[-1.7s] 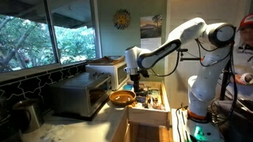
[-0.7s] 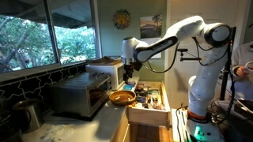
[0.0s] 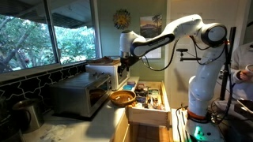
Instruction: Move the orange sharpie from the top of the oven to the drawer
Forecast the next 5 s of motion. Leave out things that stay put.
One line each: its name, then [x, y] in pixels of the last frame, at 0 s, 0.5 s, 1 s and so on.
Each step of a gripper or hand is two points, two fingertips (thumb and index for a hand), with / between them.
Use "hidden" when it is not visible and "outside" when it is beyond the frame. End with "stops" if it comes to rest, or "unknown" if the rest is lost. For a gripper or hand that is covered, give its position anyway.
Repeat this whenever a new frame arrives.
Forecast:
human hand holding controller: [245, 71]/[246, 77] [248, 74]/[249, 79] [247, 75]/[249, 79] [246, 75]/[249, 80] [245, 76]/[249, 80] [246, 76]/[249, 80] [246, 75]/[249, 80] [243, 78]/[245, 84] [239, 76]/[241, 82] [238, 76]/[241, 82] [242, 81]/[245, 88]
gripper: [128, 71]/[122, 76] [120, 62]/[112, 64] [117, 62]/[107, 63] [117, 62]/[108, 63] [117, 62]/[108, 63] [117, 62]/[108, 63] [111, 61]/[102, 60] [106, 61]/[97, 59] [111, 65]/[101, 65] [112, 66]/[102, 66] [112, 68]/[104, 69]

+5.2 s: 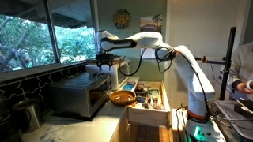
orange sharpie: [98, 75] [98, 75] [98, 75] [98, 74] [98, 72] [102, 61] [113, 57] [113, 58] [119, 58] [130, 60] [138, 65]
human hand holding controller: [244, 84]/[247, 90] [246, 85]/[249, 92] [247, 81]/[250, 86] [249, 76]/[251, 80] [250, 68]/[251, 73] [235, 61]/[237, 66] [221, 66]/[222, 71] [239, 70]/[243, 75] [221, 66]/[224, 71] [233, 67]/[236, 73] [229, 70]/[230, 74]
gripper: [110, 70]/[102, 70] [105, 72]/[98, 72] [102, 74]/[97, 74] [101, 74]/[99, 74] [99, 72]/[98, 72] [103, 60]/[102, 60] [115, 57]/[114, 58] [115, 57]/[114, 58] [118, 56]/[117, 56] [131, 58]/[130, 59] [133, 60]/[133, 60]

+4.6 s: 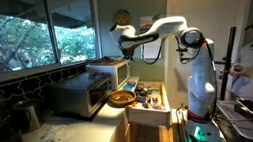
orange sharpie: [132, 60] [139, 66] [146, 72] [149, 76] [152, 80] [153, 83] [152, 84] [151, 89] [150, 94] [149, 98] [149, 100]
human hand holding controller: [237, 68]/[239, 73] [227, 71]/[228, 75] [219, 73]/[218, 77] [218, 73]/[217, 77] [217, 73]/[216, 77] [216, 73]/[216, 77] [218, 70]/[218, 75] [218, 75]/[218, 79] [219, 76]/[218, 81] [217, 78]/[217, 82] [220, 67]/[220, 71]
gripper: [132, 59]/[132, 60] [134, 61]/[133, 62] [148, 71]/[147, 71] [158, 75]/[158, 76] [157, 76]/[156, 77] [156, 81]/[155, 81] [154, 84]/[153, 84] [154, 85]/[153, 85] [151, 91]/[150, 91] [152, 95]/[151, 95] [152, 95]/[149, 95]

